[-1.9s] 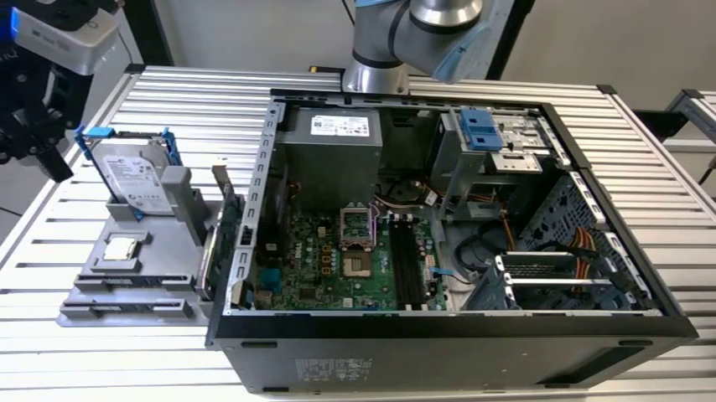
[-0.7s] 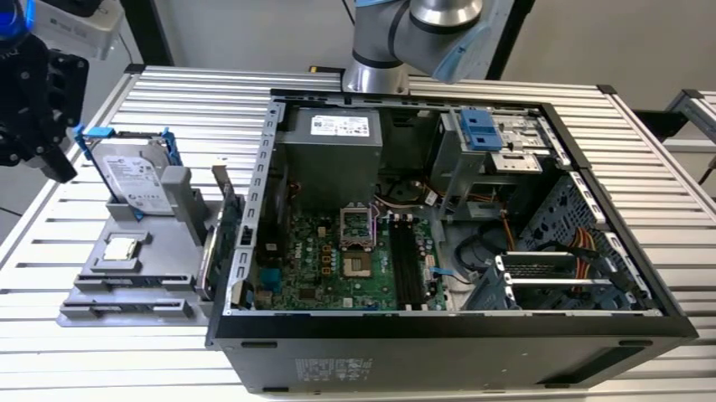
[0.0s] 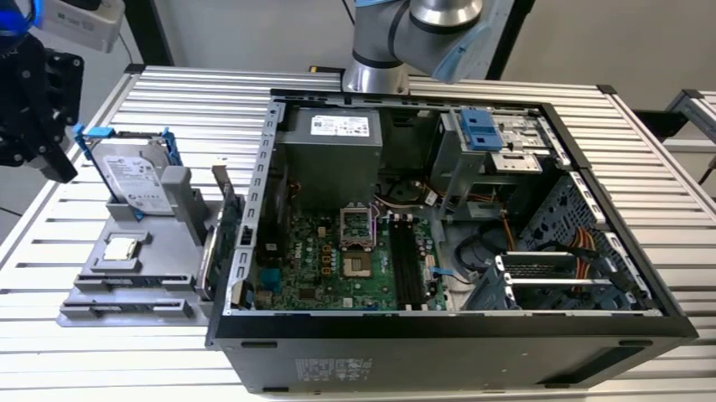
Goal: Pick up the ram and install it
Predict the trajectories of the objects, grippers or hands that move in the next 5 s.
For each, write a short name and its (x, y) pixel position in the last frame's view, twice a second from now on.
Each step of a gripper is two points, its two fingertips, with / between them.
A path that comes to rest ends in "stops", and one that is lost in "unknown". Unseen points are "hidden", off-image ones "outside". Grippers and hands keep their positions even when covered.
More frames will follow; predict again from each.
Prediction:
gripper: (65, 175)/(65, 175) (65, 175)/(65, 175) (65, 175)/(65, 175) (65, 175)/(65, 175) (64, 176)/(64, 176) (64, 176)/(64, 176) (64, 176)/(64, 176) (64, 176)/(64, 176) (77, 134)/(34, 203) stops

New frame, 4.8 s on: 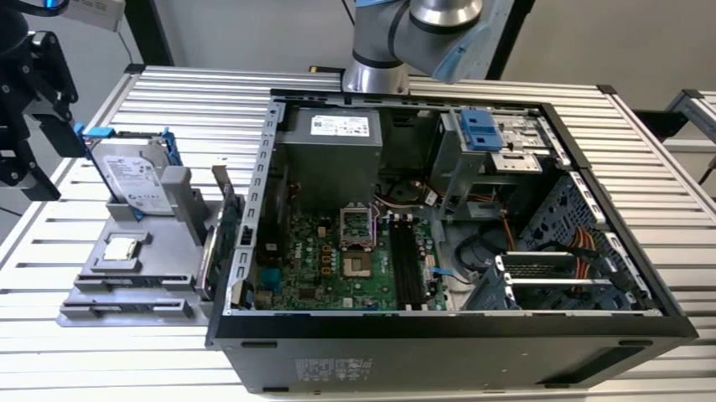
gripper: (77, 134)/(34, 203) (77, 134)/(34, 203) (77, 135)/(35, 203) (77, 136)/(38, 205) (77, 137)/(39, 206) (77, 137)/(39, 206) (78, 139)/(40, 207) (79, 141)/(42, 209) (80, 143)/(44, 211) stops

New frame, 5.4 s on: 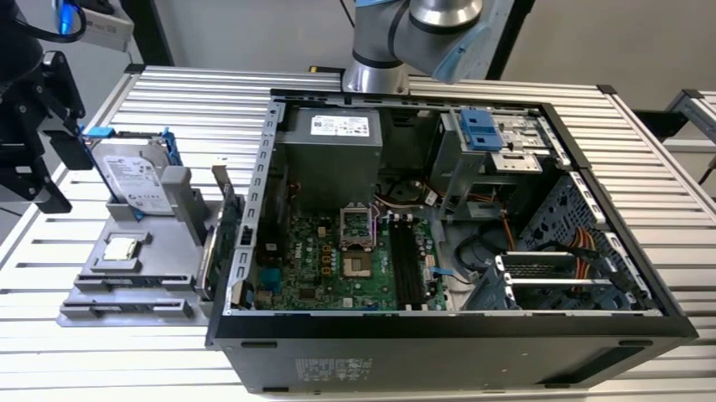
gripper: (83, 147)/(48, 216) (84, 149)/(49, 217) (85, 150)/(50, 218) (86, 151)/(52, 219) (90, 153)/(56, 221) (90, 154)/(56, 221) (91, 154)/(57, 222) stops

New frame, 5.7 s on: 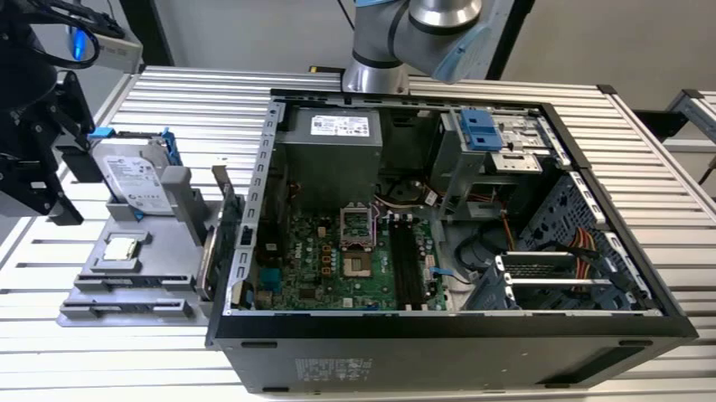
gripper: (92, 161)/(60, 229) (93, 163)/(61, 230) (94, 164)/(62, 232) (95, 167)/(64, 234) (97, 169)/(66, 237) (98, 172)/(68, 238) (99, 173)/(69, 240) (100, 175)/(71, 242) (101, 177)/(72, 244) stops

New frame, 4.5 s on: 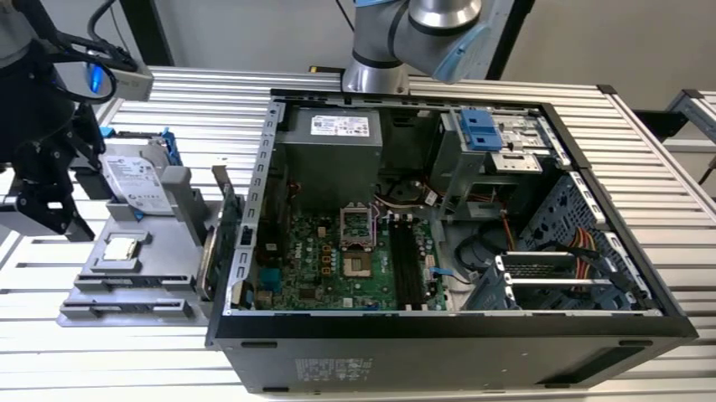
gripper: (102, 179)/(74, 245) (104, 180)/(75, 247) (104, 182)/(76, 248) (105, 183)/(77, 249) (107, 186)/(79, 252) (108, 188)/(81, 254) (109, 190)/(82, 255) (110, 191)/(84, 257) (111, 194)/(85, 260) (112, 197)/(86, 263) (113, 200)/(87, 265)

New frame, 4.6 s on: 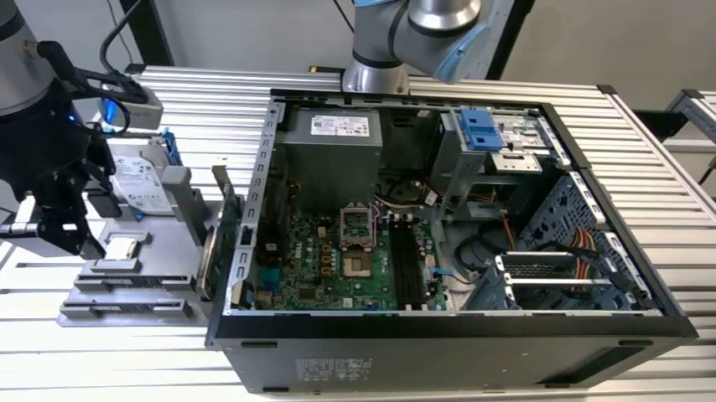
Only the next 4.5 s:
gripper: (112, 198)/(86, 264) (113, 200)/(87, 266) (114, 201)/(89, 267) (115, 202)/(90, 268) (116, 204)/(91, 269) (117, 206)/(93, 272) (119, 209)/(95, 274) (120, 211)/(97, 276) (121, 215)/(98, 280) (122, 219)/(99, 284)

